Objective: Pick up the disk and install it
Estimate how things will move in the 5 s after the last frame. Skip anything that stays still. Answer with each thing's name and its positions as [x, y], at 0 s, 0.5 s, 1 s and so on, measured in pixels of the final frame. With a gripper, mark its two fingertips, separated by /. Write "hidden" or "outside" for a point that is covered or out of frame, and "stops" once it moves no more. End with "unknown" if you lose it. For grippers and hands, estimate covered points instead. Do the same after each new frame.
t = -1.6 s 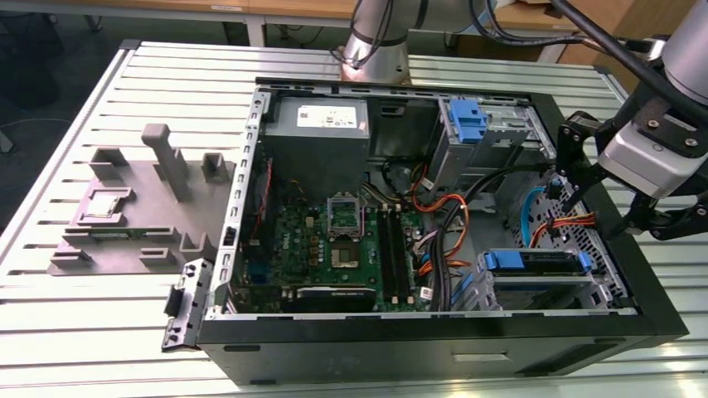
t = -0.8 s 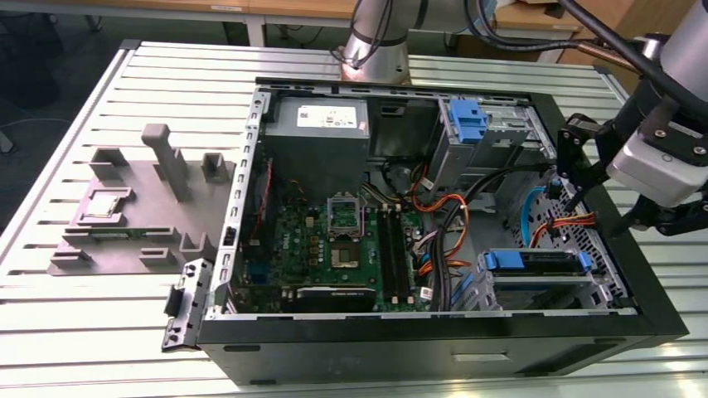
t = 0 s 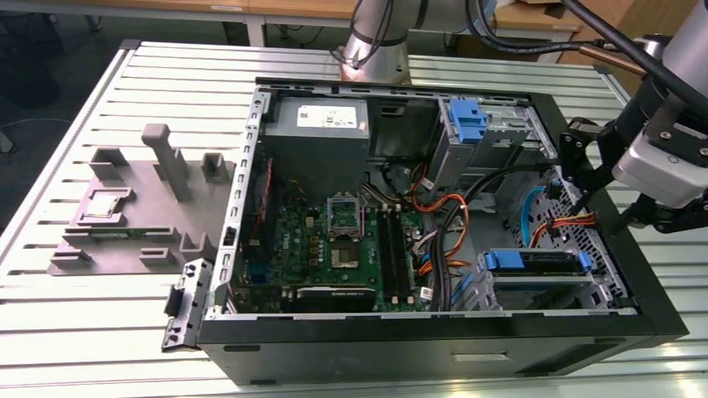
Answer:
gripper: [578, 207]/[617, 229] [583, 209]/[615, 227] [585, 211]/[610, 223] [588, 211]/[613, 222] [590, 211]/[616, 221] [594, 212]/[620, 221] [599, 213]/[626, 222] [596, 213]/[622, 221] [594, 216]/[621, 224] [587, 213]/[613, 220] [586, 216]/[613, 223]

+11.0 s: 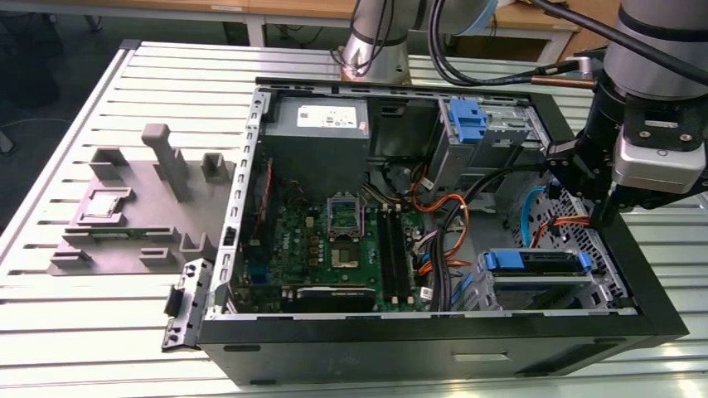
gripper: [597, 218]/[605, 219] [597, 218]/[604, 219] [597, 218]/[604, 219] [596, 218]/[604, 219] [595, 220]/[603, 222] [587, 220]/[594, 222] [586, 220]/[593, 222] stops

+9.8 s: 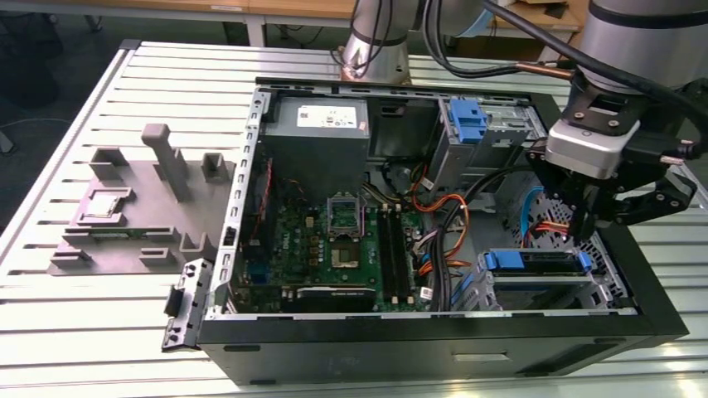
gripper: [579, 230]/[586, 233] [578, 234]/[585, 237] [576, 236]/[583, 240] [575, 236]/[581, 240] [575, 236]/[581, 240] [574, 236]/[581, 240] [575, 237]/[582, 241] [574, 239]/[581, 243] [572, 241]/[578, 245] [569, 241]/[575, 245] [566, 242]/[572, 246]

